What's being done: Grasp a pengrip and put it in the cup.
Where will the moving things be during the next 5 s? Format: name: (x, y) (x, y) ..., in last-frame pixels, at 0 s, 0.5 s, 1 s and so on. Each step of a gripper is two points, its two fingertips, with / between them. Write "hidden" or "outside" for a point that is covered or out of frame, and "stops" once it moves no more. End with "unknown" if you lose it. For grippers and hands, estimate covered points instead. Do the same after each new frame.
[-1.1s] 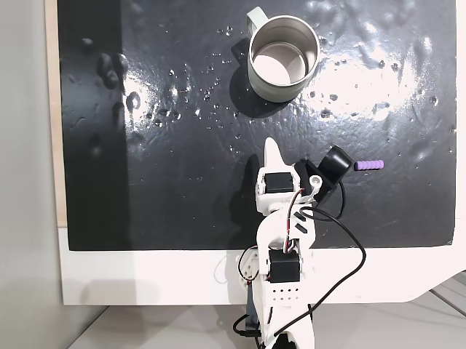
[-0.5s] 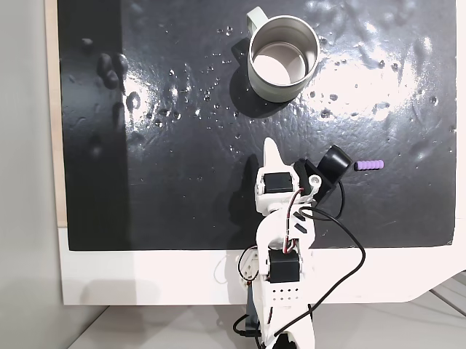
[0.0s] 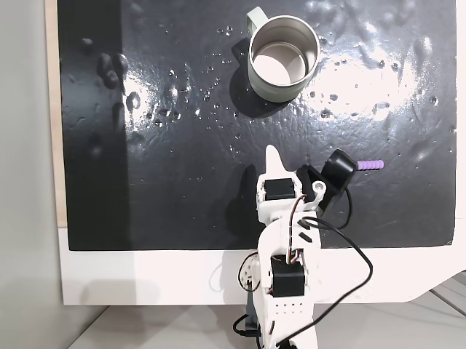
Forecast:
purple ribbed pen grip: (369, 165) (369, 165) hidden hidden (369, 165) (370, 165) (370, 172) (375, 175) (398, 173) (425, 164) hidden
gripper: (276, 150)/(276, 150) (322, 156)/(322, 156) (356, 179)/(358, 172) (367, 200)/(374, 170) (380, 189)/(387, 160) (369, 180)/(373, 155) (364, 183)/(366, 162) (365, 184)/(365, 183) (401, 175)/(401, 174) (430, 169)/(430, 167) (395, 105)/(396, 104)

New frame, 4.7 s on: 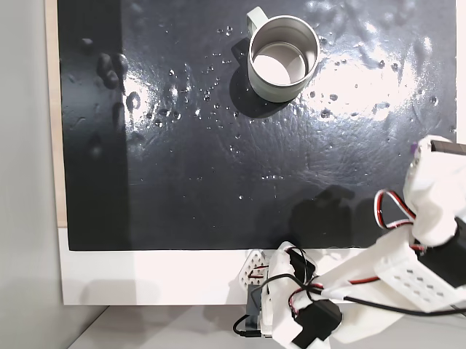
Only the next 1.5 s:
gripper: (426, 149)/(426, 148) (367, 79)/(368, 78) (301, 40)/(301, 38) (280, 39)/outside

